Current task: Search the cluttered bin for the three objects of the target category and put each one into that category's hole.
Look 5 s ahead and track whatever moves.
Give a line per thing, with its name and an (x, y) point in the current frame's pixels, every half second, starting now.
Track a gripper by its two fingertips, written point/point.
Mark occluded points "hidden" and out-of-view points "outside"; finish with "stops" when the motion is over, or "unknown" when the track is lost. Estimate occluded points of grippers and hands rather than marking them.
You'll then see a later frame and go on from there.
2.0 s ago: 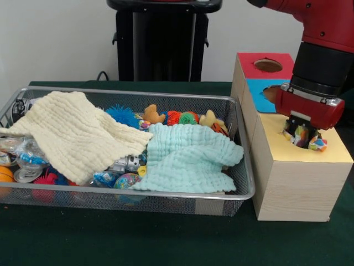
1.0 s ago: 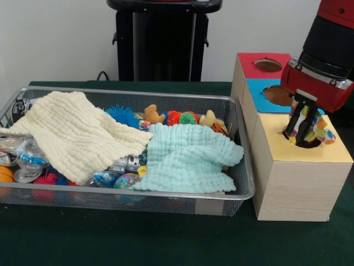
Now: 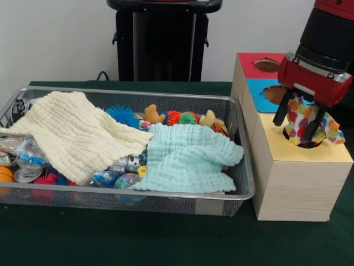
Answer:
gripper: (299, 136)/(277, 125) (310, 125)/(286, 114) (340, 97)/(313, 86) (348, 70)/(348, 70) (349, 70)/(349, 70) (334, 89)/(334, 89) (307, 110)/(307, 110) (290, 116)/(290, 116) (273, 116)/(273, 116) (290, 92)/(290, 92) (329, 61)/(329, 61)

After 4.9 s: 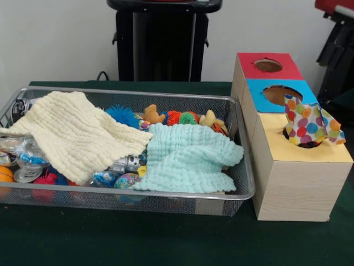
gripper: (321, 65)/(321, 65) (327, 63)/(327, 63) (310, 82)/(310, 82) (310, 98)/(310, 98) (310, 108)/(310, 108) (308, 116)/(308, 116) (307, 117)/(307, 117) (307, 119)/(307, 119) (307, 120)/(307, 120) (308, 121)/(308, 121) (298, 92)/(298, 92)

